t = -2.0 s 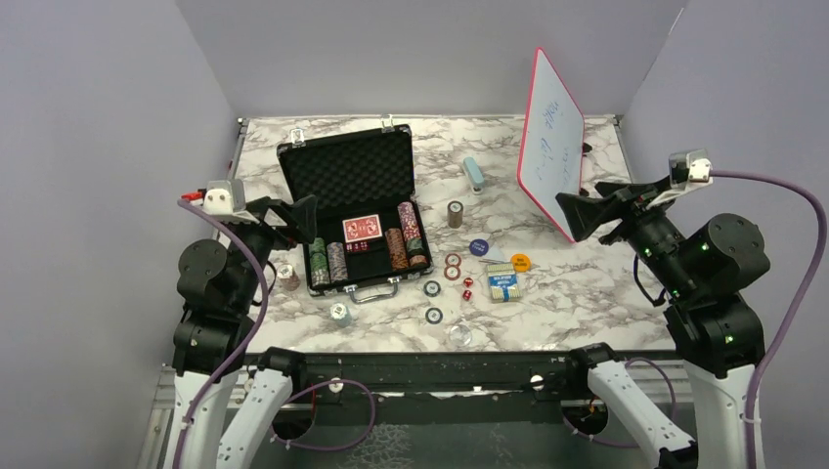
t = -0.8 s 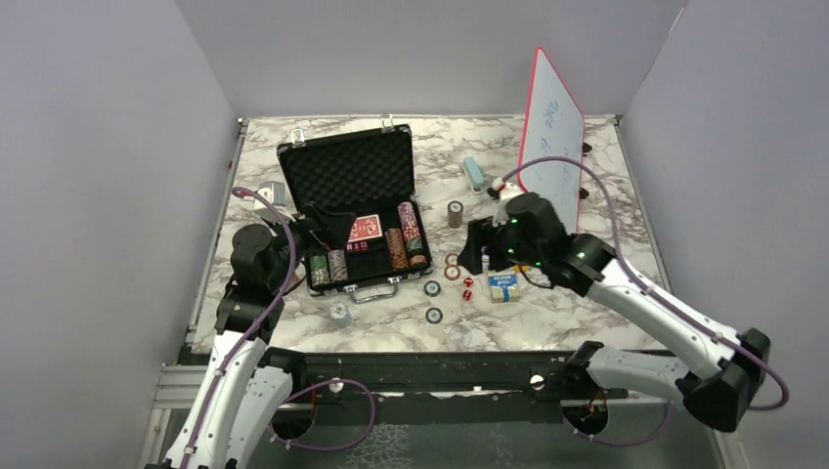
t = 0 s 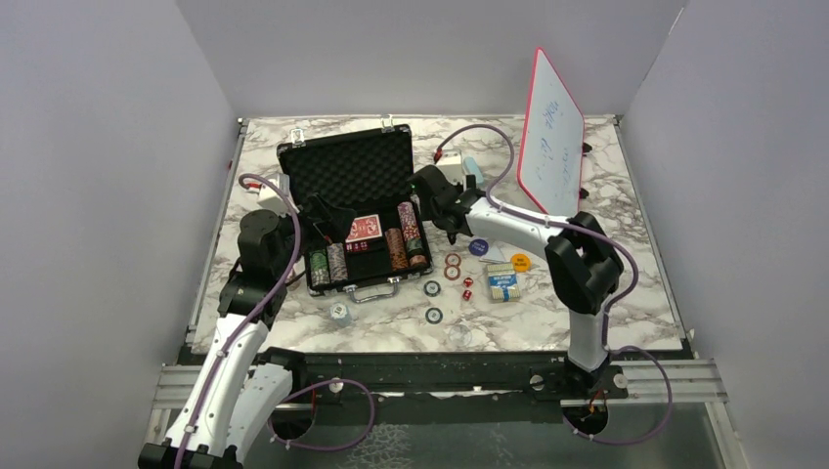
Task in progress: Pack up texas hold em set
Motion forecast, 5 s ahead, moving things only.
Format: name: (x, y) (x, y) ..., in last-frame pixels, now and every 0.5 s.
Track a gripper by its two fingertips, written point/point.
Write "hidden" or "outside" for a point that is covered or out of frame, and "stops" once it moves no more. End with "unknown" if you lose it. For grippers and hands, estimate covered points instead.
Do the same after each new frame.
brown poker chip stack: hidden hidden (446, 207) (431, 256) (423, 269) (420, 271) (417, 268) (409, 251) hidden hidden hidden
robot's left gripper: (324, 218)/(353, 211) (326, 221)/(355, 213) (331, 222)/(360, 216) (378, 233)/(397, 244) (405, 262)/(414, 272) (418, 276)/(420, 283) (423, 281)/(425, 287) (397, 256)/(407, 256) (387, 233)/(399, 230) (386, 226)/(399, 223) (384, 225)/(396, 222)
robot's right gripper: (434, 208)/(465, 206) (448, 206)/(461, 205) (440, 194)/(455, 193) (423, 243)/(433, 237) (417, 256)/(421, 249) (414, 260)/(417, 253) (414, 263)/(416, 257) (431, 223)/(453, 215) (475, 225)/(499, 218) (491, 236)/(515, 231) (491, 239)/(516, 234)

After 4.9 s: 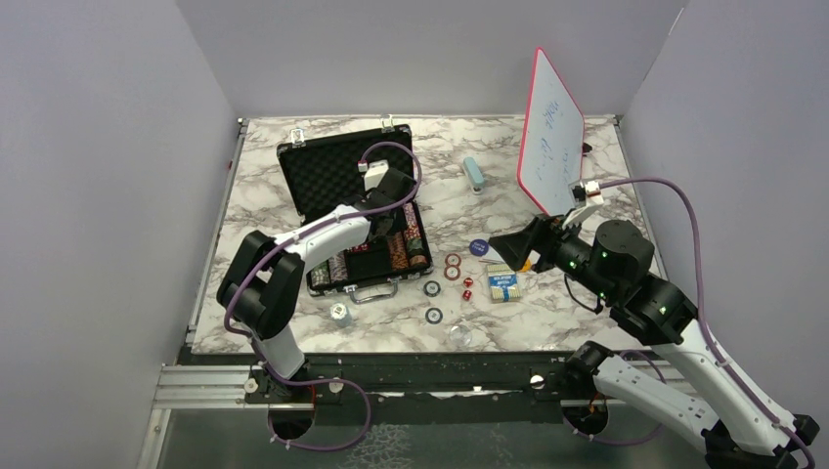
light blue poker chip stack: (339, 315) (339, 315) (339, 315) (339, 315) (339, 315) (339, 315) hidden hidden hidden (382, 275) (422, 230)
robot's left gripper: (384, 226)/(397, 223) (385, 223)/(397, 220) (384, 227)/(396, 224) (387, 228)/(402, 224) (381, 219)/(407, 215) (328, 162)/(364, 157) (293, 150)/(336, 147) (281, 161)/(325, 157) (285, 163)/(329, 159) (320, 172)/(362, 177) (393, 212)/(416, 243)
robot's right gripper: (491, 238)/(516, 233) (490, 239)/(515, 234) (489, 242)/(513, 237) (487, 242)/(512, 237) (483, 241)/(509, 237) (435, 267)/(458, 258) (350, 327)/(374, 305) (323, 323)/(346, 306) (334, 320)/(347, 310) (388, 263)/(402, 255) (419, 234)/(430, 226)

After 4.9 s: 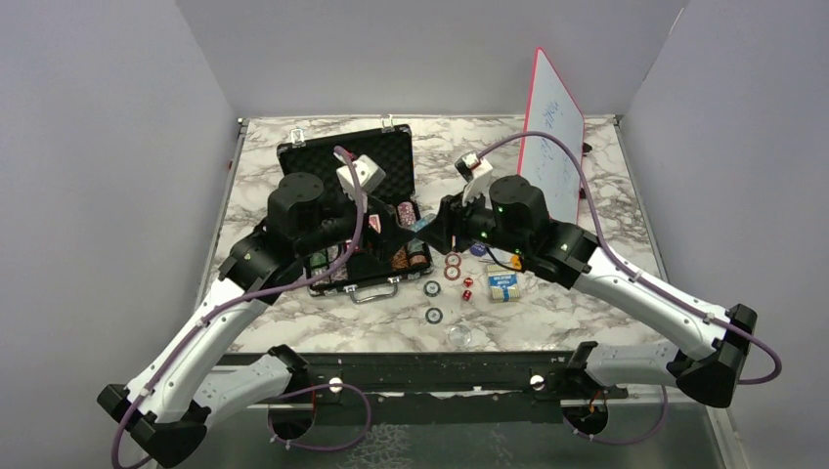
light blue poker chip stack: (422, 228) (421, 240) (424, 247) (424, 249) hidden hidden hidden hidden hidden hidden hidden
robot's left gripper: (389, 207)/(415, 232) (414, 232)/(426, 265) (421, 254)/(425, 271) (423, 260)/(426, 272) (399, 242)/(409, 249) (344, 232)/(358, 230) (331, 235)/(344, 233) (330, 235)/(343, 233) (327, 238)/(340, 237) (324, 241)/(343, 238) (311, 230)/(335, 225)
robot's right gripper: (418, 233)/(430, 226) (423, 246)/(429, 236) (423, 260)/(426, 248) (423, 262)/(425, 249) (428, 231)/(453, 211) (449, 232)/(477, 214) (448, 236)/(476, 220) stops

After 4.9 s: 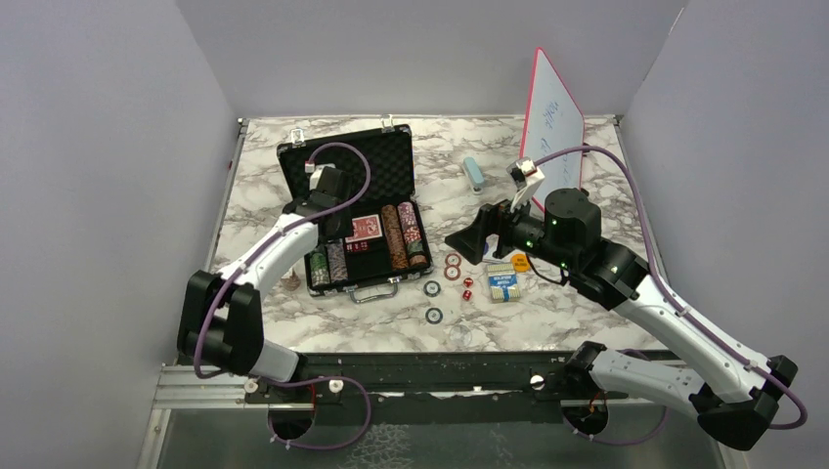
red and white poker chip stack: (288, 277) (288, 277) (288, 277) (317, 261) (366, 241) (365, 241) (364, 241) (356, 238) (325, 223) hidden hidden
robot's left gripper: (317, 234)/(339, 230) (265, 262)/(296, 245) (280, 273)/(291, 266) (290, 240)/(303, 233) (356, 230)/(364, 228) (380, 249)/(385, 249) (382, 246)/(388, 246) (299, 178)/(325, 169) (248, 186)/(279, 172) (239, 186)/(272, 173) (234, 188)/(267, 176)
robot's right gripper: (447, 238)/(475, 223) (448, 243)/(476, 228) (450, 243)/(477, 228) (434, 250)/(456, 235) (387, 250)/(401, 225) (380, 268)/(382, 251) (386, 272)/(388, 261) (349, 251)/(359, 244) (320, 235)/(333, 234) (309, 227)/(322, 227) (307, 226)/(320, 225)

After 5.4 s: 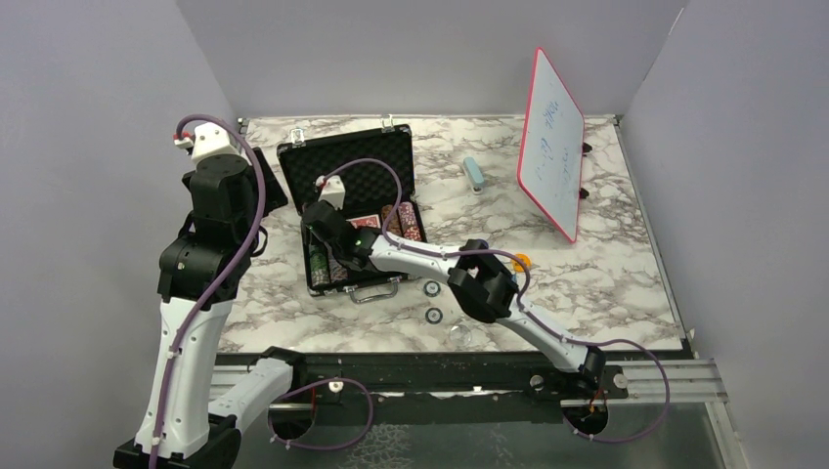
robot's left gripper: (236, 191)/(269, 179) (238, 194)/(271, 182) (237, 194)/(270, 182) (237, 194)/(271, 182) (243, 193)/(281, 182) (324, 205)/(353, 210) (340, 234)/(365, 235) (334, 228)/(360, 223) stops
robot's right gripper: (305, 228)/(318, 225) (306, 234)/(319, 232) (306, 239)/(318, 237) (303, 240)/(325, 237) (312, 234)/(336, 230) (403, 250)/(429, 246) (456, 285)/(471, 284) (463, 287)/(482, 286) (462, 289)/(478, 288) stops

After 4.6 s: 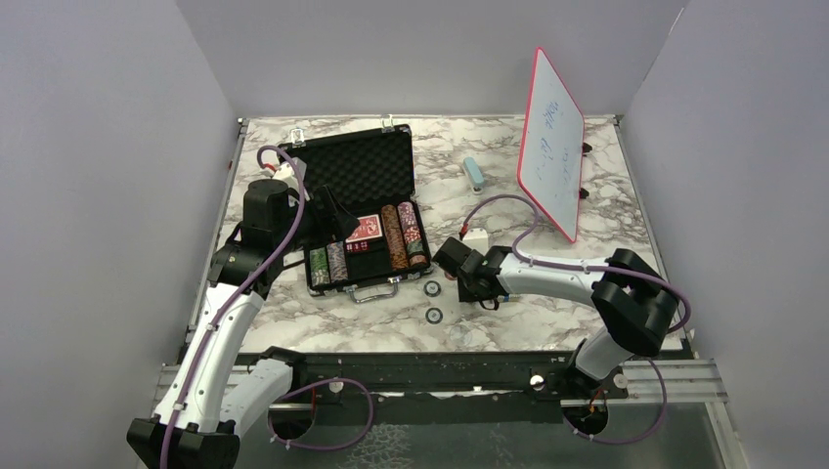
robot's left gripper: (333, 228)/(358, 221) (332, 228)/(358, 221) (332, 228)/(358, 221) (331, 227)/(357, 221) (318, 224)/(346, 217) (305, 238)/(334, 230) stops
robot's right gripper: (467, 294)/(476, 293) (466, 291)/(477, 291) (469, 291)/(475, 291) (469, 292)/(474, 292) (432, 267)/(437, 267) (371, 243)/(375, 242) (370, 243)/(374, 242) (370, 244)/(375, 243) (371, 246)/(377, 244) (369, 246)/(379, 243) (365, 235)/(376, 232)

